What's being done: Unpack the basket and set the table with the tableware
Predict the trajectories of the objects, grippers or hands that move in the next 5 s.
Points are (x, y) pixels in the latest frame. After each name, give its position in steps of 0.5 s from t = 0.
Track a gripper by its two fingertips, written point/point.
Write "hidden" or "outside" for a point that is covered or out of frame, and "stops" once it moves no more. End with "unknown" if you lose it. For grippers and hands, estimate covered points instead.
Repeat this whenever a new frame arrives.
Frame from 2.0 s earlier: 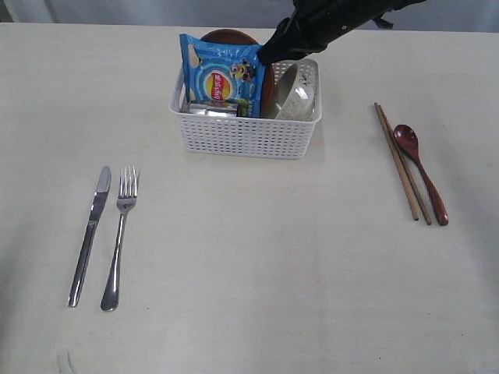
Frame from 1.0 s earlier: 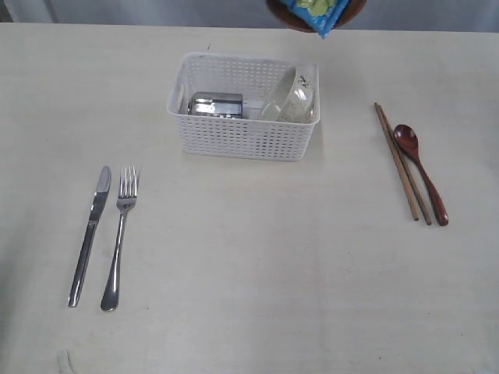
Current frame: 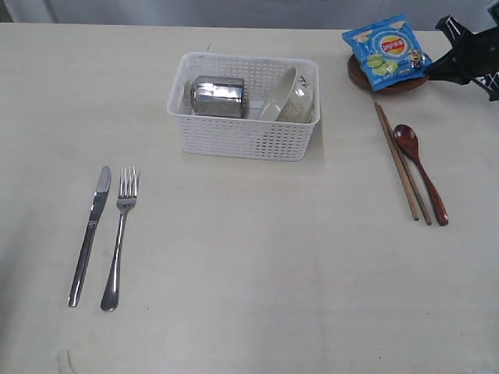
white ceramic bowl: (288, 100) (288, 100) (288, 100) (288, 100) (285, 98) (273, 81) (277, 33) (243, 175) (234, 213) (232, 223) (233, 225)
robot's right gripper: (427, 73)/(429, 77) (420, 71)/(433, 87) outside (288, 43)/(309, 40) (289, 80)/(309, 77) (306, 53)/(309, 52) outside (266, 168)/(269, 167) (274, 197)/(276, 197) (264, 207)/(279, 206) (234, 109)/(264, 107)

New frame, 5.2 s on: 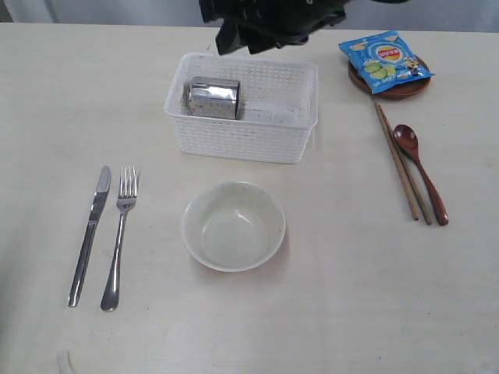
steel cup: (212, 99) (212, 99) (220, 86) (225, 68) (148, 50) (122, 89) (130, 118) (130, 126) (122, 125) stops
robot's right gripper: (219, 47)/(250, 47) (231, 68)/(255, 78) (216, 83)/(237, 95) (218, 46)/(221, 48) (102, 48)/(107, 46) (98, 101)/(102, 99) (108, 126)/(112, 124) (108, 132)/(112, 130) (85, 113)/(107, 104) outside (423, 25)/(448, 23)

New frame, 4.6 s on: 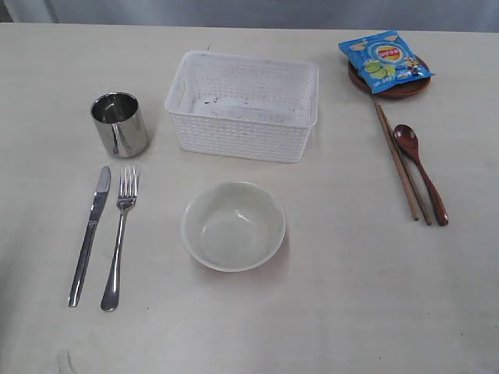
dark red wooden spoon: (422, 172) (422, 172) (422, 172) (423, 173) (410, 129) (299, 88) (283, 175) (269, 227) (267, 232) stops
robot's right gripper: outside (432, 66)/(456, 66) (425, 156)/(447, 157) (413, 171)/(435, 171) (425, 155)/(431, 154) (288, 101)/(293, 98) (267, 219)/(269, 213) (263, 224)/(267, 216) (255, 209)/(271, 183) (361, 106)/(391, 91) (387, 131)/(415, 128)

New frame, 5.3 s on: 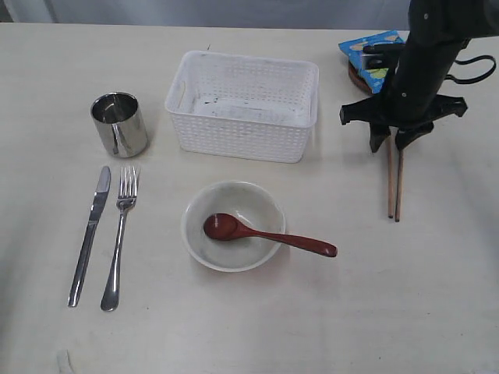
wooden chopstick: (390, 161) (380, 159) (373, 119) (252, 132) (246, 170) (241, 201) (237, 206) (235, 206) stops
wooden chopstick: (400, 164) (412, 168) (445, 132) (444, 124) stops
robot's right gripper: (372, 149)/(398, 148) (376, 157)/(381, 157) (366, 110)/(370, 110) (249, 138)/(251, 133) (249, 189)/(249, 184) (238, 205)/(238, 200) (234, 208)/(234, 203) (234, 208)/(234, 203) (239, 197)/(242, 172) (385, 86)/(400, 71) (462, 124)/(476, 114)

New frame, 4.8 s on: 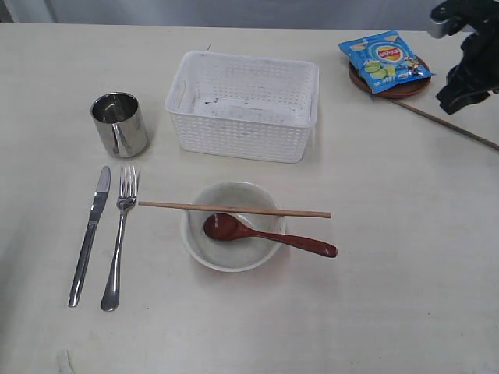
wooden chopstick: (444, 124) (444, 124) (452, 134) (440, 139) (384, 122) (298, 128) (241, 202) (225, 201) (229, 215) stops
robot's right gripper: (446, 112)/(461, 101) (462, 140)/(475, 130) (456, 142)/(463, 137) (443, 142)/(445, 141) (385, 118)/(386, 115) (289, 131)/(289, 127) (255, 216)/(255, 211) (234, 210)/(234, 205) (238, 220)/(239, 215) stops

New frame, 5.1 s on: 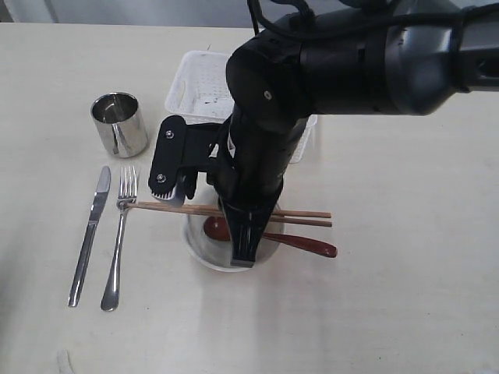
white plastic basket: (242, 107) (242, 107) (242, 107) (242, 107) (242, 107) (242, 107) (242, 107) (242, 107) (242, 107) (242, 107) (260, 97)
wooden chopstick: (235, 210) (235, 210) (234, 209) (234, 209) (234, 209) (234, 210) (233, 215) (232, 220) stops
wooden chopstick: (228, 214) (231, 217) (231, 234) stops
robot's right gripper: (238, 218)/(238, 214) (240, 222)/(241, 214) (238, 225)/(240, 208) (235, 182)/(235, 181) (229, 188)/(229, 188) (229, 191)/(229, 191) (236, 208)/(236, 208) (232, 212)/(232, 212) (269, 104)/(269, 104) (243, 109)/(259, 79) (238, 140)/(249, 119)

